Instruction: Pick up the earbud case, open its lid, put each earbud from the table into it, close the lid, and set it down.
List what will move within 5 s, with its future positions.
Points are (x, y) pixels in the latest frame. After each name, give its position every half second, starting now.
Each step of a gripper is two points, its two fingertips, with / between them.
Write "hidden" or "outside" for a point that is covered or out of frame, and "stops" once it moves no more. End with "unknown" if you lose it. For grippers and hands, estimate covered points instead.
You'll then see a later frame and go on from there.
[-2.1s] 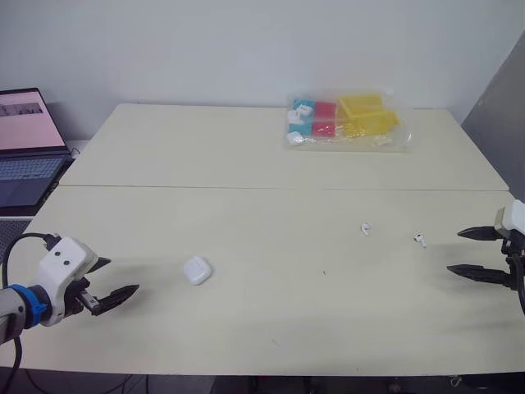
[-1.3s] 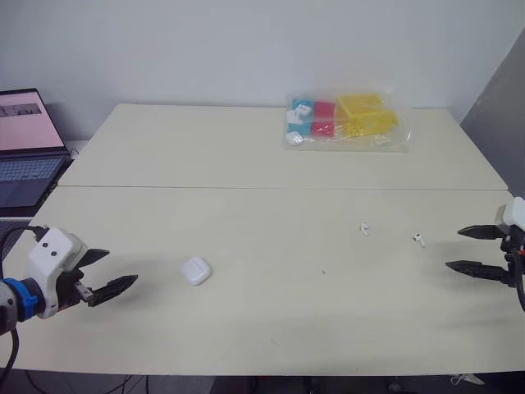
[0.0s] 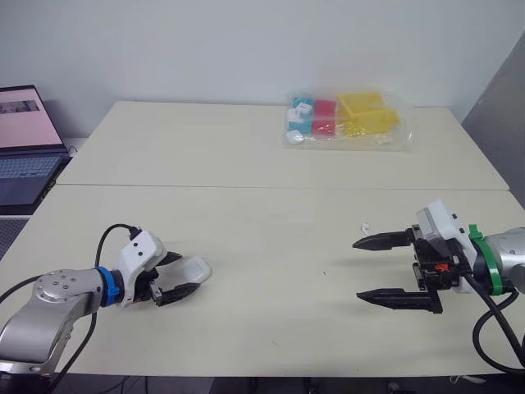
white earbud case: (197, 270) (198, 268) (196, 265) (209, 267) (254, 253) (294, 229) (302, 224) (307, 221) stops
left gripper: (183, 256)/(201, 284) (193, 253)/(210, 281) (191, 253)/(208, 275) (206, 254)/(220, 278) (255, 238)/(262, 268) (298, 212)/(299, 245) (306, 207)/(305, 242) (311, 204)/(308, 240) stops
right gripper: (352, 246)/(356, 295) (345, 250)/(349, 300) (345, 252)/(349, 302) (348, 247)/(350, 296) (349, 236)/(345, 274) (338, 229)/(326, 251) (320, 225)/(305, 240) (308, 225)/(295, 233) (308, 227)/(298, 233) (307, 225)/(296, 232) (305, 223)/(292, 229)

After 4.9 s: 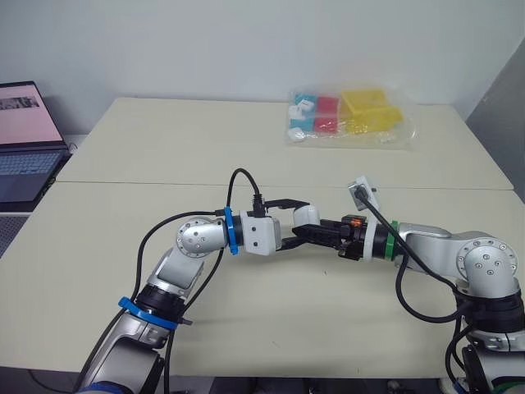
white earbud case: (306, 220) (308, 219) (308, 221) (315, 225) (321, 230) stops
left gripper: (309, 204)/(308, 240) (311, 203)/(310, 239) (304, 201)/(308, 245) (305, 204)/(313, 245) (307, 207)/(317, 245) (310, 210)/(323, 247) (315, 214)/(327, 251) (316, 218)/(327, 250) (316, 222)/(324, 241) (316, 217)/(324, 245) (315, 217)/(323, 245)
right gripper: (304, 223)/(291, 230) (305, 222)/(294, 228) (306, 224)/(295, 229) (314, 224)/(307, 234) (321, 224)/(318, 238) (324, 223)/(323, 241) stops

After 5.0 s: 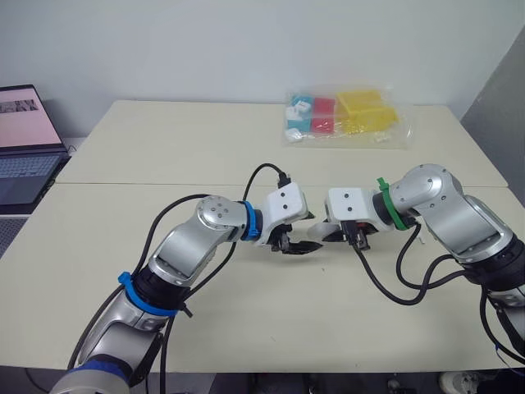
white earbud case: (322, 231) (323, 231) (325, 231) (325, 231) (325, 231) (325, 231) (325, 231) (326, 231) (315, 230) (320, 222) (323, 219)
left gripper: (315, 217)/(323, 245) (317, 222)/(322, 237) (317, 223)/(323, 237) (317, 224)/(323, 238) (318, 224)/(323, 238) (318, 224)/(323, 240) (318, 222)/(324, 241) (320, 222)/(326, 238) (308, 222)/(317, 237) (309, 215)/(322, 231) (312, 212)/(324, 228)
right gripper: (324, 221)/(322, 240) (325, 221)/(322, 240) (326, 221)/(323, 240) (326, 222)/(324, 241) (326, 222)/(324, 241) (326, 221)/(325, 240) (327, 220)/(325, 240) (327, 220)/(326, 240) (338, 209)/(342, 242) (337, 188)/(341, 231) (327, 184)/(328, 225)

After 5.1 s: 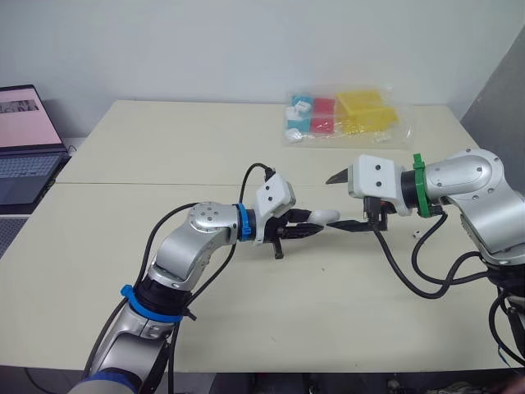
white earbud case: (323, 218) (321, 222) (311, 215) (309, 207) (317, 207) (325, 210) (324, 210) (314, 215) (303, 230) stops
white earbud: (419, 240) (419, 240) (419, 240) (419, 240) (418, 238) (417, 235) (417, 233) (399, 245) (379, 266) (388, 276) (394, 281)
left gripper: (313, 212)/(324, 227) (310, 217)/(321, 233) (300, 213)/(312, 228) (298, 207)/(311, 219) (305, 207)/(319, 220) (313, 210)/(326, 223) (312, 209)/(325, 223) (302, 215)/(314, 228) (291, 229)/(303, 243) stops
right gripper: (325, 183)/(326, 224) (326, 178)/(325, 219) (350, 165)/(344, 204) (392, 198)/(381, 214) (414, 226)/(400, 230) (420, 228)/(405, 238) (416, 230)/(409, 234) (395, 241)/(393, 250) (373, 262)/(374, 273) (381, 270)/(385, 284) (386, 265)/(394, 291)

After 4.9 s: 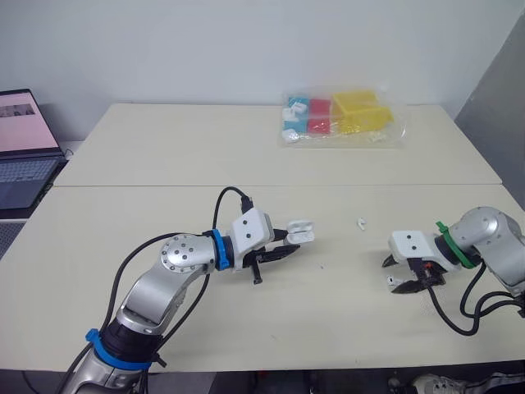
white earbud case: (299, 233) (300, 231) (304, 231) (303, 230) (303, 227) (304, 217) (305, 207) (306, 198) stops
white earbud: (394, 281) (395, 282) (395, 282) (394, 280) (389, 270) (368, 230) (347, 190) (326, 163) (316, 180) (316, 186) (314, 190)
left gripper: (288, 232)/(300, 246) (289, 231)/(301, 244) (292, 231)/(304, 244) (292, 230)/(304, 242) (291, 227)/(305, 239) (292, 218)/(307, 230) (293, 209)/(309, 220) (294, 200)/(310, 211) stops
right gripper: (382, 267)/(391, 292) (399, 260)/(403, 285) (390, 267)/(393, 292) (390, 270)/(392, 288) (387, 265)/(386, 276) (367, 224)/(362, 235) (347, 184)/(339, 194) (328, 156)/(317, 166) (318, 173)/(308, 182) (318, 178)/(309, 187) (316, 182)/(307, 191)

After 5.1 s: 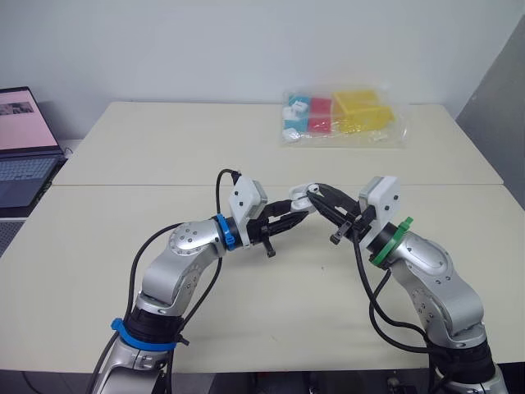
white earbud case: (304, 199) (304, 199) (302, 199) (300, 201) (303, 204) (302, 204) (302, 205) (299, 205) (299, 209) (299, 212) (299, 215)
white earbud: (313, 190) (313, 194) (309, 199) (307, 201) (310, 204) (310, 205) (309, 205) (307, 205) (307, 209) (307, 213) (307, 216)
white earbud: hidden hidden hidden (365, 228) (365, 228) hidden hidden (379, 268) (381, 273) (383, 279) (385, 283)
left gripper: (294, 201)/(309, 212) (293, 202)/(309, 213) (291, 202)/(307, 213) (288, 203)/(304, 214) (291, 206)/(306, 217) (290, 206)/(305, 217) (290, 206)/(305, 217) (288, 206)/(303, 218) (288, 210)/(302, 221) (287, 214)/(302, 225) (287, 217)/(302, 228)
right gripper: (316, 183)/(307, 192) (314, 185)/(306, 195) (329, 180)/(307, 203) (371, 175)/(350, 197) (374, 208)/(354, 219) (370, 216)/(355, 223) (368, 230)/(363, 236) (372, 263)/(371, 273) (376, 262)/(377, 279) (380, 262)/(383, 284) (383, 262)/(387, 288)

